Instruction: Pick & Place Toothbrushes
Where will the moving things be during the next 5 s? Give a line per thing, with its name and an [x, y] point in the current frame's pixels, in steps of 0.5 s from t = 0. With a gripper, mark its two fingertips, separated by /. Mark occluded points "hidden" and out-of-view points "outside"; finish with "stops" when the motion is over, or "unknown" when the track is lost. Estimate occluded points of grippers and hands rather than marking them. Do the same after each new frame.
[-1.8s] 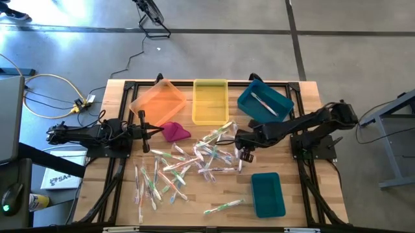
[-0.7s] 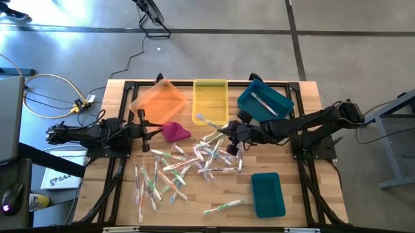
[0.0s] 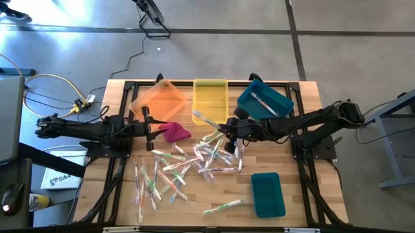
wrapped blue toothbrush: [208, 121] [207, 121] [206, 124] [205, 126] [204, 126] [203, 125] [203, 127] [202, 126] [198, 124] [175, 104] [158, 93]
robot's left gripper: [170, 124]/[171, 129] [185, 123]/[185, 129] [193, 121]/[194, 127] [199, 121]/[199, 127] [199, 121]/[199, 128] [199, 123]/[199, 126] [199, 126]/[199, 127] [199, 126]/[199, 127] [197, 126]/[197, 126] [180, 104]/[180, 104] [169, 91]/[169, 91]
robot's right gripper: [218, 130]/[218, 129] [217, 129]/[217, 129] [212, 129]/[212, 128] [211, 130]/[212, 129] [212, 130]/[212, 129] [212, 130]/[212, 129] [211, 130]/[212, 129] [212, 137]/[214, 126] [229, 132]/[232, 121] [230, 134]/[232, 126] [229, 134]/[231, 129]

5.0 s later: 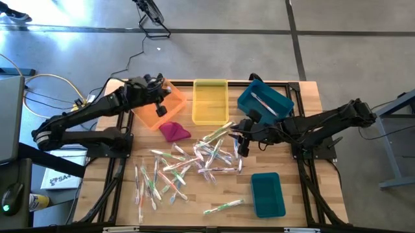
wrapped blue toothbrush: [158, 93] [154, 97] [154, 102] [155, 103] [158, 107] stops
robot's left gripper: [169, 91]/[169, 91] [163, 94]/[163, 94] [163, 100]/[163, 100] [162, 99]/[164, 101] [163, 98]/[164, 101] [164, 96]/[167, 100] [173, 96]/[174, 100] [180, 99]/[181, 105] [184, 114]/[184, 119] [184, 126]/[184, 132] [184, 135]/[182, 141]

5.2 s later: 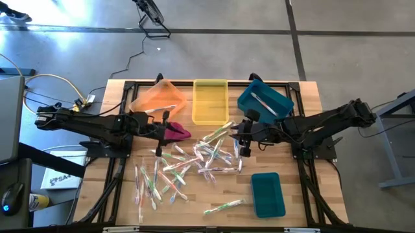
wrapped yellow-green toothbrush: [214, 152] [214, 152] [214, 152] [214, 152] [214, 152] [214, 152] [214, 152] [214, 152] [214, 152] [213, 150] [215, 140]
robot's left gripper: [185, 134]/[184, 140] [194, 130]/[194, 136] [200, 132]/[199, 138] [186, 123]/[186, 130] [178, 119]/[178, 126] stops
robot's right gripper: [229, 135]/[231, 129] [229, 139]/[230, 132] [229, 146]/[228, 140] [220, 150]/[219, 144] [214, 157]/[212, 151] [211, 162]/[208, 155] [210, 166]/[206, 158] [209, 163]/[207, 158] [208, 160]/[208, 159] [206, 156]/[206, 155] [211, 141]/[210, 141]

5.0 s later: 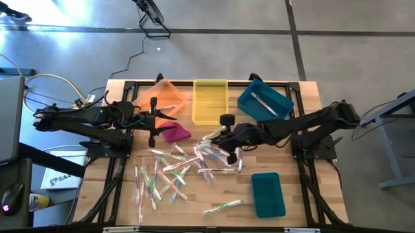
wrapped yellow-green toothbrush: [215, 140] [222, 128] [226, 114] [225, 105] [219, 106] [211, 102] [212, 100] [213, 99] [215, 100] [215, 104] [213, 107]
robot's left gripper: [177, 119]/[177, 126] [176, 114]/[176, 120] [172, 109]/[173, 115] [172, 112]/[172, 118] [172, 107]/[174, 113] [174, 108]/[175, 114] [177, 110]/[178, 115] stops
robot's right gripper: [211, 141]/[210, 141] [219, 131]/[219, 131] [222, 108]/[222, 108] [220, 103]/[221, 102] [210, 105]/[210, 105] [201, 98]/[201, 97] [205, 87]/[205, 87] [207, 91]/[207, 91] [211, 93]/[211, 93] [211, 95]/[213, 93] [208, 96]/[209, 95]

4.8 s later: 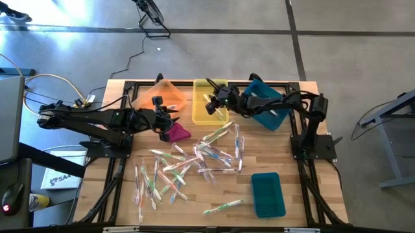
robot's left gripper: [178, 111]/[179, 116] [178, 112]/[178, 118] [179, 112]/[179, 115] [169, 116]/[169, 116] [160, 119]/[160, 119] stops
robot's right gripper: [209, 96]/[212, 93] [211, 104]/[211, 103] [218, 109]/[218, 109] [219, 113]/[219, 112] [221, 121]/[221, 121] [226, 122]/[226, 122] [229, 135]/[229, 135] [242, 124]/[242, 124] [244, 111]/[244, 111] [243, 110]/[243, 110] [234, 113]/[234, 113]

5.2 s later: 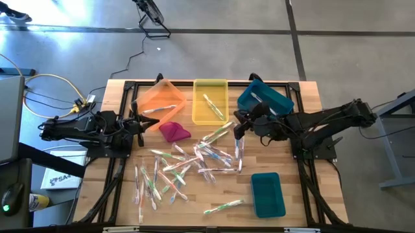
robot's right gripper: [234, 113]/[234, 113] [245, 120]/[245, 120] [244, 135]/[245, 135] [242, 140]/[248, 138] [240, 139]/[247, 137] [240, 139]/[246, 137] [241, 139]/[245, 138] stops

